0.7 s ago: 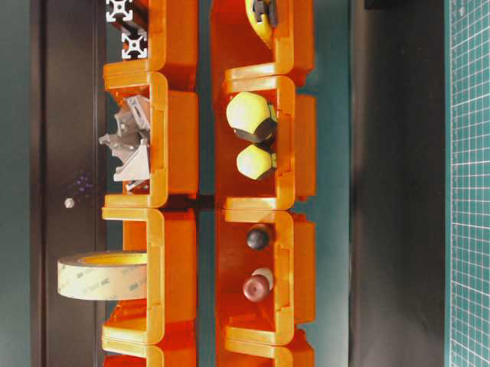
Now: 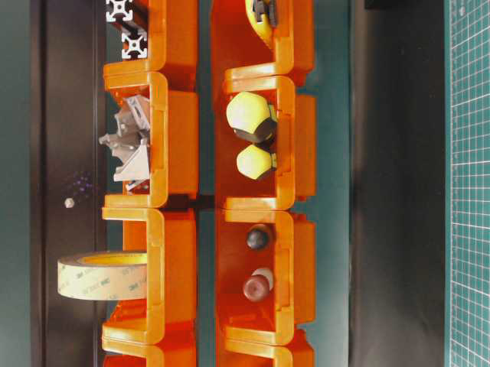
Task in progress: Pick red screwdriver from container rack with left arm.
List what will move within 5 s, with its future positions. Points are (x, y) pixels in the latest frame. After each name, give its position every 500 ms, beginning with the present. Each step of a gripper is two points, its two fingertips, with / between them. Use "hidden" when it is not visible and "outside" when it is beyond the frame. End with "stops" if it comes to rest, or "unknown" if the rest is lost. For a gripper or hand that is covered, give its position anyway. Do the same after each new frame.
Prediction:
red screwdriver: (260, 283) (260, 283) (260, 283) (260, 283) (260, 283) (260, 283) (260, 280) (233, 273) (109, 269) (122, 240) (257, 197)
black robot gripper: outside outside (184, 298)/(188, 304) (213, 285)/(218, 291) (215, 275)/(256, 288) (223, 269)/(288, 288) (242, 271)/(283, 284) (215, 268)/(239, 277) outside outside (205, 210)/(259, 235)

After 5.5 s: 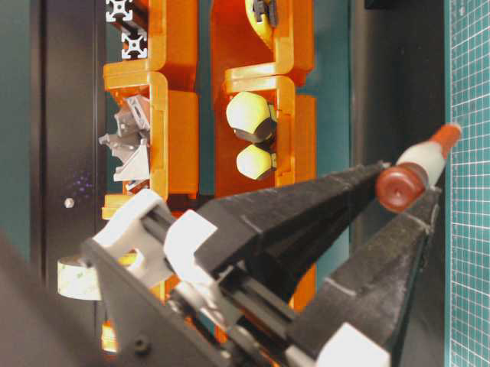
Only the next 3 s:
red screwdriver: (419, 166) (432, 157) (449, 157) hidden hidden hidden hidden
black robot gripper: (387, 165)/(438, 190) (400, 155)/(448, 179) (420, 155)/(467, 181) (423, 182)/(482, 218) (303, 246)/(372, 299) (121, 305)/(188, 365) outside

